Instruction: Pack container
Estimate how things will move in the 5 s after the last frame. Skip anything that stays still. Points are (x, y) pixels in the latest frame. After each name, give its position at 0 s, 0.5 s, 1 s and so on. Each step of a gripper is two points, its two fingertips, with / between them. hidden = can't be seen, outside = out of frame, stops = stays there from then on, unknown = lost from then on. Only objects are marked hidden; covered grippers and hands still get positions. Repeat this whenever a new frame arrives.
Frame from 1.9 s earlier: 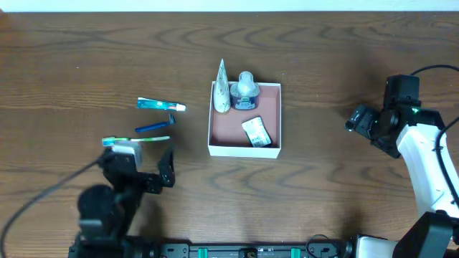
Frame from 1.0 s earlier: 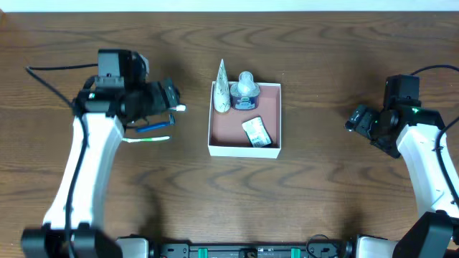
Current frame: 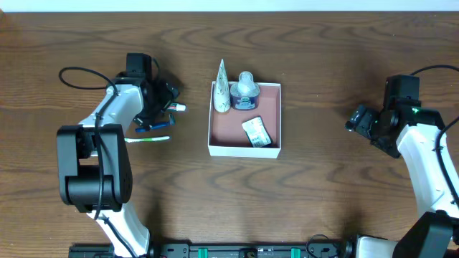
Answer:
teal toothpaste tube: (161, 105) (161, 107) (159, 102) (156, 93) (156, 91) (157, 91) (162, 89) (162, 89) (162, 90) (153, 63) (228, 89)
blue razor: (156, 125) (156, 134) (156, 138) stops
robot's left gripper: (152, 120)/(172, 96) (155, 127)/(169, 112) (154, 122)/(167, 113) (141, 109)/(155, 102) (140, 109)/(154, 104) (133, 96)/(159, 95) (154, 92)/(164, 92) (156, 99)/(167, 99) (161, 99)/(162, 99) (156, 77)/(157, 77) (220, 103)/(221, 104)

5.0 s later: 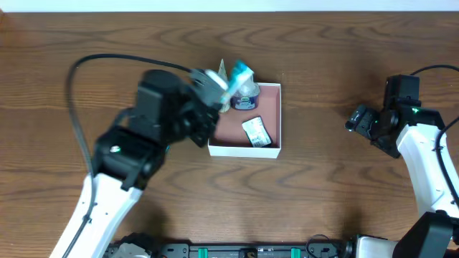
teal toothpaste tube: (228, 89) (250, 119) (242, 134) (237, 137) stops
robot's left gripper: (220, 103)/(221, 104) (236, 124)/(236, 125) (234, 124)/(235, 132) (240, 121)/(241, 143) (212, 120)/(231, 142) (126, 140)/(159, 121) (124, 161)/(145, 134) (133, 166)/(149, 139) (133, 170)/(147, 143) (135, 171)/(150, 145) (136, 162)/(142, 153)

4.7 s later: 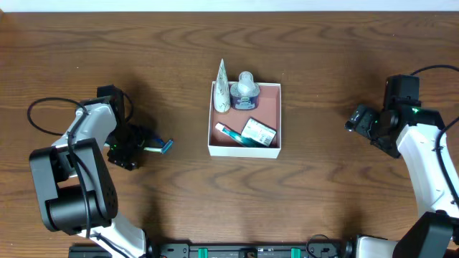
green and white toothbrush: (130, 147) (129, 153) (130, 153) (139, 111) (198, 91) (245, 100) (246, 112) (246, 119) (253, 122) (253, 123) hidden
robot's left gripper: (135, 168)/(148, 147) (138, 159)/(139, 157) (140, 160)/(140, 159) (139, 128)/(140, 128) (196, 83)/(197, 83) (241, 102)/(242, 103) (232, 111)/(232, 112) (223, 117)/(223, 118) (239, 122)/(240, 122) (237, 121)/(238, 122) (237, 111)/(238, 130)

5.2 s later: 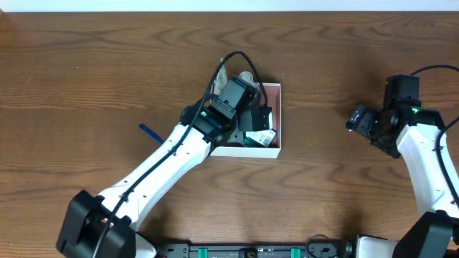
blue razor: (157, 138) (157, 138) (157, 138) (157, 138) (157, 138) (156, 136) (156, 135) (155, 127) (179, 105) hidden hidden
robot's left gripper: (236, 107)/(237, 126) (220, 104)/(236, 123) (125, 114)/(167, 106) (141, 136)/(168, 119) (144, 152)/(168, 134) (151, 153)/(169, 139) (159, 142)/(161, 141) (157, 141)/(159, 141) (173, 108)/(174, 107) (228, 115)/(229, 116) (229, 120)/(229, 121)

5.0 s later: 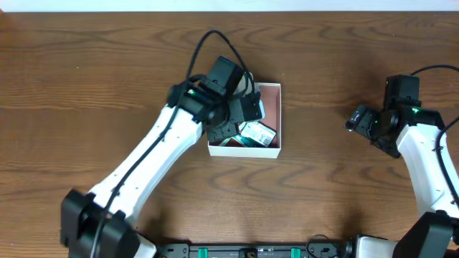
robot's left gripper: (229, 120)/(229, 121) (233, 111)/(237, 135) (251, 111)/(260, 154) (148, 108)/(195, 133) (107, 168)/(154, 190) (114, 154)/(160, 162) (121, 134)/(164, 141) (126, 135)/(167, 141) (138, 142)/(175, 148) stops

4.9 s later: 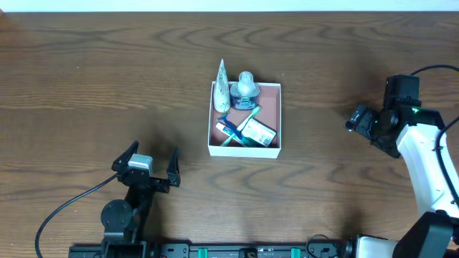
robot's right gripper: (353, 124)/(384, 143) (354, 122)/(386, 141) (356, 103)/(392, 116) (339, 132)/(374, 132) (333, 141)/(368, 140) (330, 145)/(366, 143) stops

